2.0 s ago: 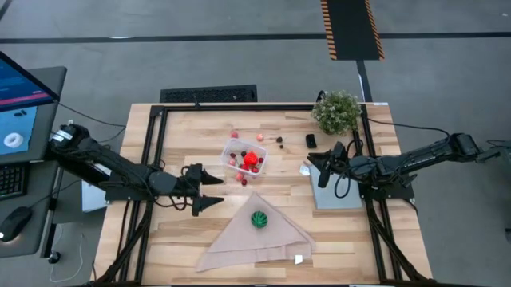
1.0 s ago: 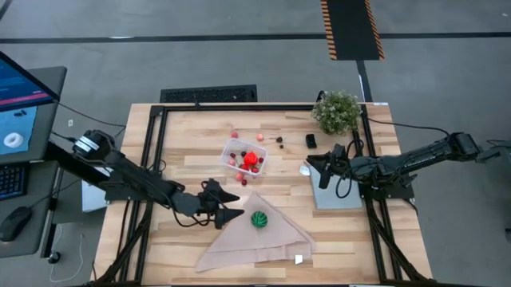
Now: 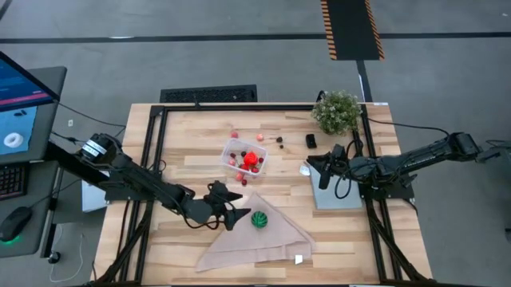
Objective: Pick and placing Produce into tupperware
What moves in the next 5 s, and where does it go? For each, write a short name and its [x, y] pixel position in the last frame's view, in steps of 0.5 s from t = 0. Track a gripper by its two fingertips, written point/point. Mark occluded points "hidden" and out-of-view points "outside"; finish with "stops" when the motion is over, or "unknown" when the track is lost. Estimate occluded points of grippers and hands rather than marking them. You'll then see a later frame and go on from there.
robot's left gripper: [243, 196]/[250, 210] [244, 196]/[250, 212] [246, 196]/[254, 209] [250, 201]/[256, 216] [256, 199]/[266, 213] [254, 208]/[266, 220] [248, 213]/[261, 220] [250, 214]/[265, 220] [251, 213]/[270, 217] stops

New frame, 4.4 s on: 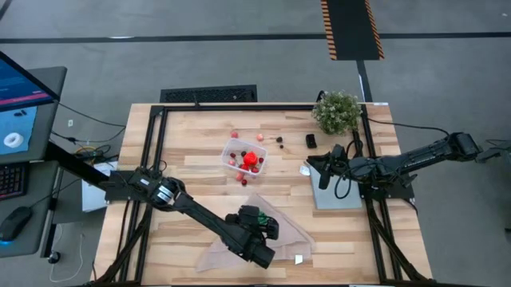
green toy watermelon: [259, 219] [259, 219] [259, 219] [259, 219] [259, 219] hidden hidden hidden hidden hidden [236, 156]
robot's left gripper: [248, 213]/[269, 217] [248, 213]/[269, 217] [248, 216]/[268, 219] [250, 215]/[265, 218] [250, 213]/[265, 215] [246, 198]/[262, 202] [231, 168]/[248, 170] [233, 147]/[248, 150] [233, 145]/[253, 149] [241, 157]/[260, 169] [235, 178]/[253, 193]

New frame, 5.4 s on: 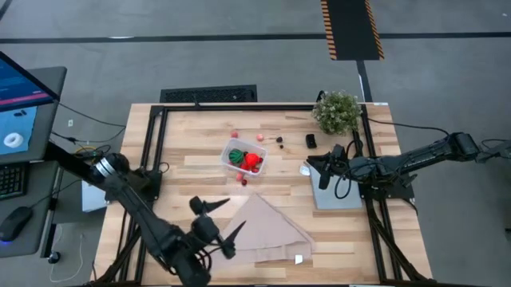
robot's left gripper: [230, 197]/[245, 218] [248, 192]/[245, 228] [223, 147]/[221, 177] [213, 141]/[211, 166] [211, 145]/[211, 167] [212, 147]/[213, 167] [210, 147]/[211, 165] [210, 148]/[211, 166] stops
robot's right gripper: [306, 160]/[308, 157] [308, 154]/[310, 151] [313, 136]/[315, 134] [304, 120]/[307, 117] [298, 111]/[301, 108] [282, 120]/[284, 117] [284, 126]/[286, 123] [283, 133]/[290, 127] [277, 142]/[285, 134] stops

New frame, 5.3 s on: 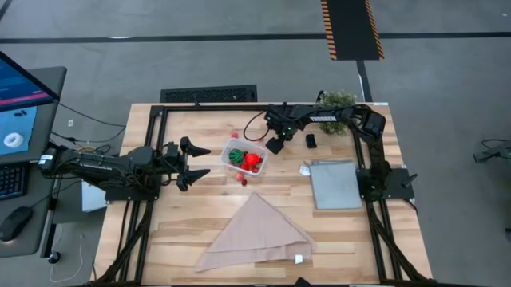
robot's right gripper: [276, 146]/[283, 138] [277, 143]/[282, 139] [279, 141]/[283, 137] [280, 135]/[280, 135] [290, 139]/[292, 137] [281, 149]/[284, 144] stops

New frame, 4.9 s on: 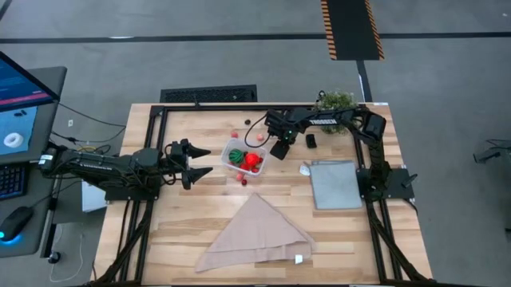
robot's right gripper: [281, 150]/[283, 146] [281, 149]/[282, 147] [277, 144]/[278, 142] [269, 134]/[270, 132] [256, 152]/[258, 149] [271, 145]/[272, 142] [286, 128]/[288, 125] [307, 106]/[309, 104] [316, 118]/[318, 117] [304, 123]/[306, 121] [286, 137]/[287, 134]

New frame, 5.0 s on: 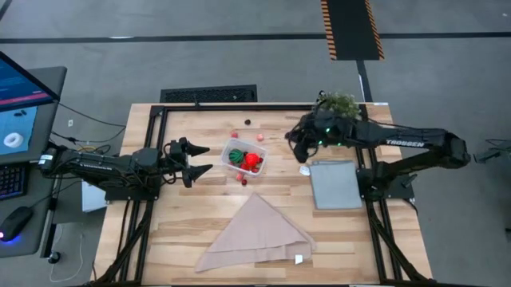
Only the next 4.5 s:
robot's left gripper: [210, 149]/[213, 165] [211, 150]/[213, 165] [211, 150]/[213, 166] [211, 150]/[213, 166] [211, 150]/[213, 166] [211, 150]/[213, 166] [212, 152]/[216, 167] [210, 159]/[218, 170] [210, 171]/[220, 181] [225, 178]/[237, 188]
robot's right gripper: [286, 137]/[287, 134] [262, 152]/[263, 149] [255, 154]/[257, 146] [253, 154]/[256, 144] [252, 155]/[254, 145] [261, 148]/[263, 136] [277, 146]/[285, 136] [289, 151]/[297, 141] [293, 148]/[302, 139] [293, 150]/[302, 140]

